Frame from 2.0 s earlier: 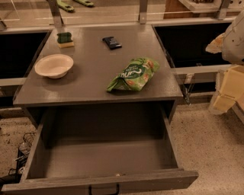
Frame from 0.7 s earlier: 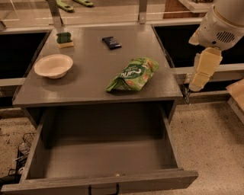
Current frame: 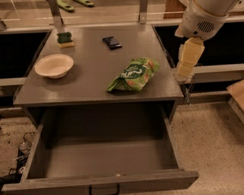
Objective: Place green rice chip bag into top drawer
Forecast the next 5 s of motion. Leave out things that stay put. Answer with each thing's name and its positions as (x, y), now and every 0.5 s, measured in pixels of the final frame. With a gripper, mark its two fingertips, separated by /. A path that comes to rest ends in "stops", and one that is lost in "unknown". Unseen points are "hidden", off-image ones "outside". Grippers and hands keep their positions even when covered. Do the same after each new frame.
robot gripper: (180, 79)/(175, 35) (170, 74)/(165, 31) (164, 73)/(159, 29) (156, 76)/(154, 33) (148, 80)/(148, 38) (142, 82)/(144, 40) (142, 81)/(144, 39) (143, 81)/(145, 39) (143, 82)/(144, 40) (142, 83)/(144, 42) (140, 88)/(140, 48)

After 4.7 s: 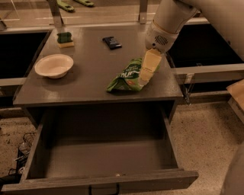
green rice chip bag: (133, 75) (133, 75) (133, 76) (133, 76) (133, 76) (133, 75) (133, 75) (132, 75) (131, 74) (130, 75) (127, 74)
robot gripper: (142, 84)/(144, 42) (138, 91)/(138, 51) (136, 95)/(134, 57) (135, 96)/(133, 61) (136, 96)/(134, 63) (136, 96)/(135, 65) (135, 93)/(135, 68) (135, 89)/(135, 71) (135, 85)/(135, 74) (134, 83)/(134, 72) (133, 78)/(133, 67)

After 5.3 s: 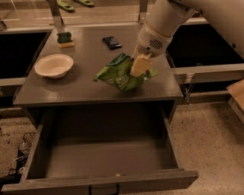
green rice chip bag: (125, 73) (127, 72) (128, 70) (134, 73) (139, 78) (137, 91) (135, 104) (137, 105) (140, 110) (140, 114) (141, 120)
robot gripper: (133, 75)/(133, 63) (136, 74)/(135, 61) (139, 73)/(137, 59) (145, 76)/(143, 59) (151, 80)/(149, 62) (150, 92)/(147, 76) (149, 104)/(145, 91) (150, 106)/(146, 91) (152, 111)/(148, 97) (153, 115)/(149, 101) (153, 120)/(150, 106)

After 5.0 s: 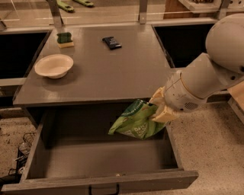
green rice chip bag: (141, 120) (140, 122) (140, 124) (133, 130) (126, 139) (125, 139) (122, 139) (123, 140) (124, 144) (124, 145) (121, 147)
robot gripper: (153, 120)/(150, 106) (152, 122)/(149, 109) (151, 124)/(149, 111) (143, 130)/(140, 118) (135, 138)/(133, 127) (134, 138)/(132, 127) (129, 136)/(127, 126) (129, 136)/(127, 128) (128, 139)/(127, 132) (128, 140)/(127, 133) (125, 142)/(124, 135)

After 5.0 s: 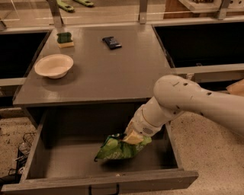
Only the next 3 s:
green rice chip bag: (121, 147) (121, 150) (120, 152) (119, 153) (119, 154) stops
robot gripper: (125, 142)/(124, 135) (124, 144)/(124, 137) (124, 146)/(123, 139) (123, 148)/(122, 141) (122, 149)/(122, 142) (123, 150)/(121, 142) (122, 155)/(121, 142)

